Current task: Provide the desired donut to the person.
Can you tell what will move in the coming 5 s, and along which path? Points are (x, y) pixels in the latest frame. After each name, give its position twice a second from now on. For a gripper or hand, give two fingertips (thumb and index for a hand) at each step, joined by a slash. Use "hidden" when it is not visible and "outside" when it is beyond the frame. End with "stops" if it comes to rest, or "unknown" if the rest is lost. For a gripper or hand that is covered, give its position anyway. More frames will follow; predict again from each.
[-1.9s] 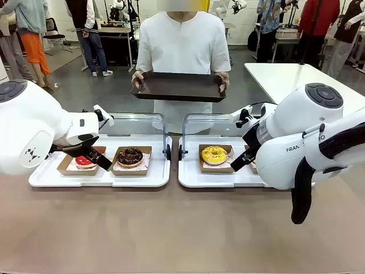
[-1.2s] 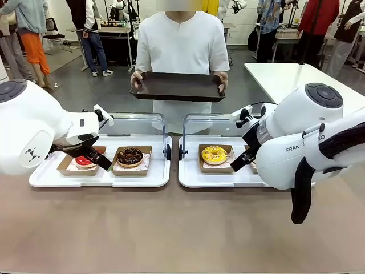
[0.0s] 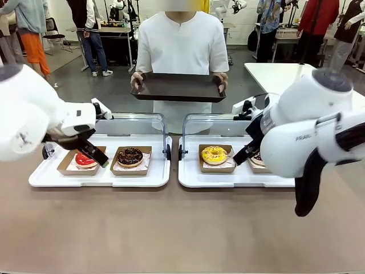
black serving tray: (179, 88) (178, 88) (178, 88) (177, 88) (177, 88) (177, 87) (177, 87) (178, 85) (181, 82) (183, 82) (185, 81)
hand on the left: (142, 79)/(138, 89) (141, 79)/(137, 89) (141, 79)/(137, 89) (141, 79)/(137, 89) (141, 79)/(137, 89) (141, 78)/(137, 88) (140, 78)/(136, 88) (140, 75)/(136, 85) (140, 70)/(135, 82) (104, 65)/(96, 76) (82, 74)/(74, 89)
hand on the right: (216, 77)/(220, 92) (215, 77)/(220, 92) (215, 77)/(219, 92) (215, 77)/(219, 92) (214, 76)/(219, 92) (214, 76)/(219, 91) (214, 76)/(219, 90) (217, 76)/(220, 89) (220, 75)/(223, 88) (221, 74)/(224, 87) (223, 73)/(226, 86)
robot's left gripper: (106, 165)/(87, 153) (80, 135)/(61, 121) (72, 113)/(52, 99) (74, 118)/(53, 104) (72, 108)/(68, 95) (17, 97)/(46, 79) (4, 95)/(26, 80) outside/(9, 87) outside/(5, 86) outside/(1, 86) outside/(2, 87)
robot's right gripper: (256, 150)/(236, 163) (283, 128)/(261, 142) (290, 102)/(266, 116) (290, 106)/(266, 120) (284, 91)/(275, 107) (314, 62)/(336, 70) (338, 81)/(362, 79) (352, 81)/outside (358, 80)/outside stops

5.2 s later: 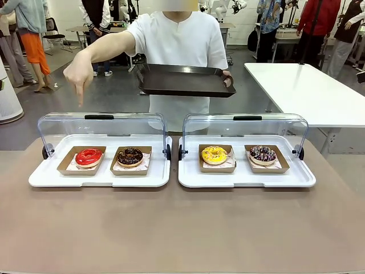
black serving tray: (186, 81) (179, 80) (177, 80) (176, 81) (178, 81) (180, 82) stops
hand on the left: (87, 86)/(80, 107) (79, 88)/(73, 109) (78, 88)/(73, 109) (79, 87)/(74, 109) (82, 88)/(77, 108) (84, 88)/(80, 108) (84, 89)/(80, 109) (85, 89)/(80, 109) (85, 90)/(80, 110) (84, 89)/(79, 109) (83, 86)/(78, 106)
hand on the right: (224, 73)/(227, 87) (218, 71)/(222, 84) (216, 71)/(220, 85) (215, 72)/(219, 86) (218, 72)/(221, 86) (221, 73)/(224, 87) stops
robot's left gripper: outside/(2, 87) outside/(2, 87) outside/(2, 87) outside/(6, 95) (7, 155)/(29, 134) (29, 184)/(48, 162) (39, 184)/(56, 163) (38, 185)/(55, 164) (42, 188)/(59, 168) (52, 183)/(66, 164) (55, 182)/(68, 163)

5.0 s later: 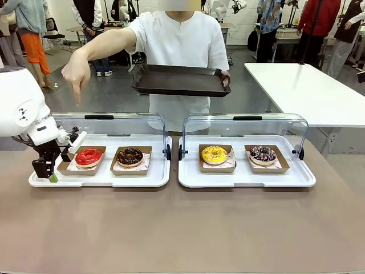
red glazed donut in cardboard box: (83, 160) (83, 160) (83, 160) (83, 160) (85, 159) (84, 160) (65, 137) (60, 118) (61, 111) stops
black serving tray: (181, 81) (181, 82) (181, 82) (181, 82) (181, 83) (180, 84) (178, 86) (177, 86) (175, 86) (173, 100) (173, 103)
hand on the left: (83, 86)/(78, 106) (83, 86)/(79, 107) (83, 87)/(78, 107) (83, 87)/(78, 107) (94, 86)/(92, 99) (130, 75)/(129, 86) (140, 74)/(135, 86) (140, 75)/(133, 86) (136, 76)/(128, 86) (131, 86)/(122, 98) (129, 89)/(121, 100)
hand on the right: (222, 73)/(224, 87) (222, 73)/(224, 87) (222, 73)/(224, 87) (221, 73)/(224, 87) (222, 74)/(224, 88) (222, 76)/(224, 90) (221, 76)/(223, 91) (221, 76)/(223, 91) (222, 75)/(224, 91) (223, 88)/(226, 105) (222, 90)/(226, 107)
robot's left gripper: (55, 182)/(68, 163) (58, 181)/(70, 162) (64, 176)/(68, 171) (66, 173)/(67, 172) (66, 172)/(67, 172) (62, 171)/(62, 171) (35, 151)/(35, 151) (30, 117)/(30, 117) stops

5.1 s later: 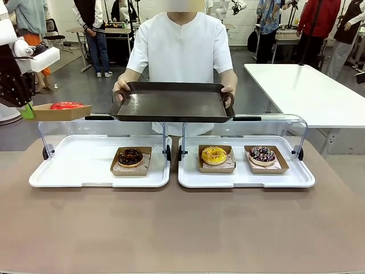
red glazed donut in cardboard box: (61, 111) (62, 100) (91, 94) (120, 88) (139, 87) (141, 93) (140, 94) (140, 96) (140, 96) (138, 96) (135, 96)
hand on the left: (129, 89)/(121, 100) (127, 89)/(119, 100) (127, 88)/(119, 99) (127, 87)/(118, 99) (127, 87)/(118, 99) (127, 86)/(118, 98) (127, 86)/(118, 98) (128, 87)/(119, 99) (127, 87)/(119, 99) (125, 86)/(116, 96) (123, 84)/(113, 94)
robot's left gripper: (30, 117)/(31, 117) (31, 104)/(32, 104) (64, 71)/(64, 70) (108, 83)/(108, 83) (119, 94)/(119, 94) (121, 99)/(121, 99) (119, 104)/(124, 94) (119, 102)/(126, 87) (118, 102)/(126, 86) (106, 103)/(117, 87) (50, 109)/(67, 92)

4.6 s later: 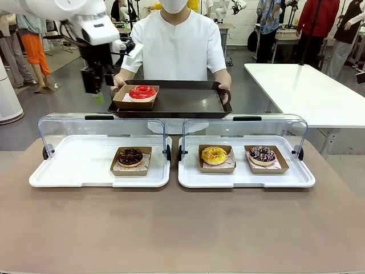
red glazed donut in cardboard box: (137, 96) (135, 95) (136, 87) (147, 86) (149, 89) (148, 90) (147, 88) (146, 88) (147, 88) (146, 88) (142, 90)
black serving tray: (170, 99) (168, 98) (169, 90) (176, 88) (176, 92) (175, 93) (174, 90) (173, 90) (173, 90) (172, 90) (169, 91)
hand on the left: (124, 86)/(115, 96) (122, 84)/(112, 94) (124, 77)/(115, 86) (135, 78)/(127, 87) (138, 82)/(131, 90) (141, 82)/(131, 90) (139, 80)/(130, 88) (138, 79)/(129, 87) (138, 79)/(130, 87) (137, 79)/(129, 88) (133, 80)/(125, 89)
hand on the right: (219, 86)/(223, 103) (217, 85)/(221, 102) (214, 78)/(219, 92) (216, 79)/(221, 90) (215, 84)/(219, 94) (214, 85)/(218, 96) (216, 81)/(219, 93) (222, 56)/(222, 58) (219, 74)/(221, 84) (215, 92)/(220, 111) (213, 93)/(218, 112)
robot's left gripper: (99, 102)/(110, 86) (38, 117)/(56, 99) (22, 134)/(41, 113) (23, 135)/(41, 114) (24, 118)/(39, 100) (0, 103)/(16, 86) outside stops

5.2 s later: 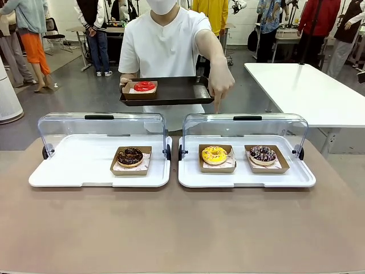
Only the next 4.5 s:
red glazed donut in cardboard box: (140, 90) (140, 90) (144, 90) (146, 89) stops
hand on the left: (131, 81)/(123, 89) (131, 81)/(123, 90) (135, 80)/(126, 88) (138, 80)/(129, 88) stops
robot's right gripper: (359, 79)/outside (358, 79)/outside (311, 92)/(327, 104) (277, 154)/(291, 173) (273, 156)/(281, 174) (270, 154)/(278, 173) (265, 156)/(270, 174) (243, 165)/(240, 180) (230, 163)/(231, 179) (230, 163)/(231, 179)

